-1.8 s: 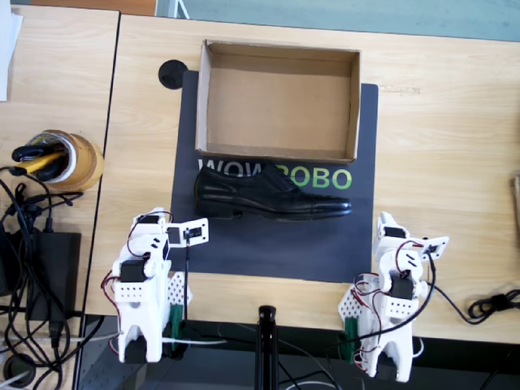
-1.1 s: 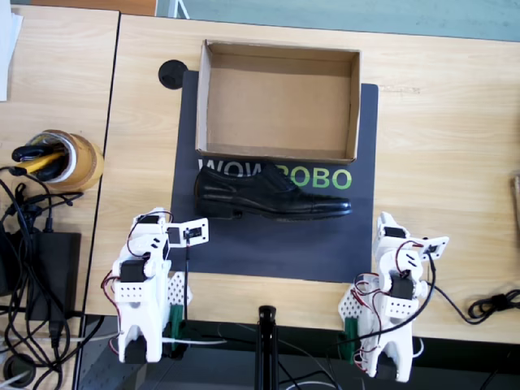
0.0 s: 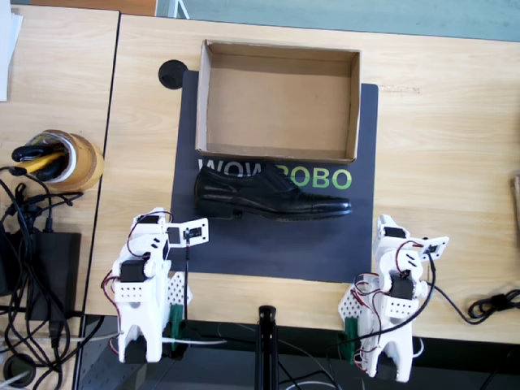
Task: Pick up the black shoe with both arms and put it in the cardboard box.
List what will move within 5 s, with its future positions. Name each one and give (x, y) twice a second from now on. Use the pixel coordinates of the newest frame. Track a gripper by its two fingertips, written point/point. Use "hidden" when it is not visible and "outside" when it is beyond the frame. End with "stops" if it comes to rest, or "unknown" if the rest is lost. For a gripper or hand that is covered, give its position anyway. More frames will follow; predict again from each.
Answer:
robot's left gripper: (165, 202)/(165, 202) (165, 202)/(165, 202) (164, 203)/(164, 203) (159, 201)/(159, 201) (152, 189)/(152, 189) (174, 192)/(174, 192) (197, 203)/(197, 203) (199, 220)/(190, 258) (205, 215)/(192, 258) (217, 207)/(203, 248) (215, 198)/(204, 232)
robot's right gripper: (387, 219)/(387, 219) (386, 219)/(386, 219) (386, 219)/(386, 219) (398, 210)/(398, 210) (392, 206)/(392, 206) (376, 215)/(376, 215) (365, 221)/(365, 221) (363, 228)/(354, 206) (355, 228)/(338, 197) (350, 219)/(336, 191) (350, 213)/(343, 198)

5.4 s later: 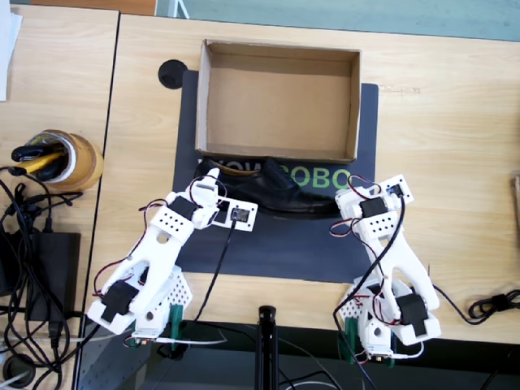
black leather shoe: (269, 190) (267, 184) (265, 167) (265, 141) (269, 117) (274, 104) (274, 102) (276, 103) (276, 112) (277, 121) (278, 128)
robot's left gripper: (215, 197)/(204, 228) (213, 192)/(201, 223) (210, 168)/(200, 196) (204, 137)/(199, 164) (210, 111)/(206, 138) (216, 104)/(212, 131) (214, 114)/(211, 145) (192, 112)/(195, 152) (176, 123)/(176, 124) (153, 155)/(153, 155) (139, 188)/(139, 188)
robot's right gripper: (349, 213)/(343, 200) (348, 210)/(342, 198) (354, 186)/(350, 173) (358, 155)/(357, 144) (362, 130)/(362, 118) (361, 120)/(361, 110) (361, 124)/(361, 102) (359, 125)/(357, 98) (362, 131)/(362, 130) (402, 147)/(402, 146) (441, 213)/(441, 213)

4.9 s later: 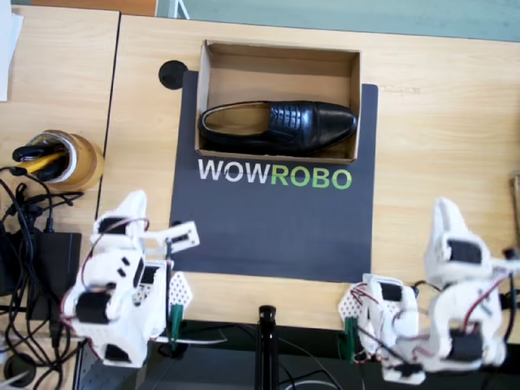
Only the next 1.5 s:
robot's left gripper: (142, 183)/(142, 183) (145, 202)/(145, 202) (153, 201)/(154, 201) (163, 207)/(163, 207)
robot's right gripper: (438, 198)/(438, 198) (438, 244)/(438, 244) (420, 225)/(420, 225) (392, 222)/(392, 222)

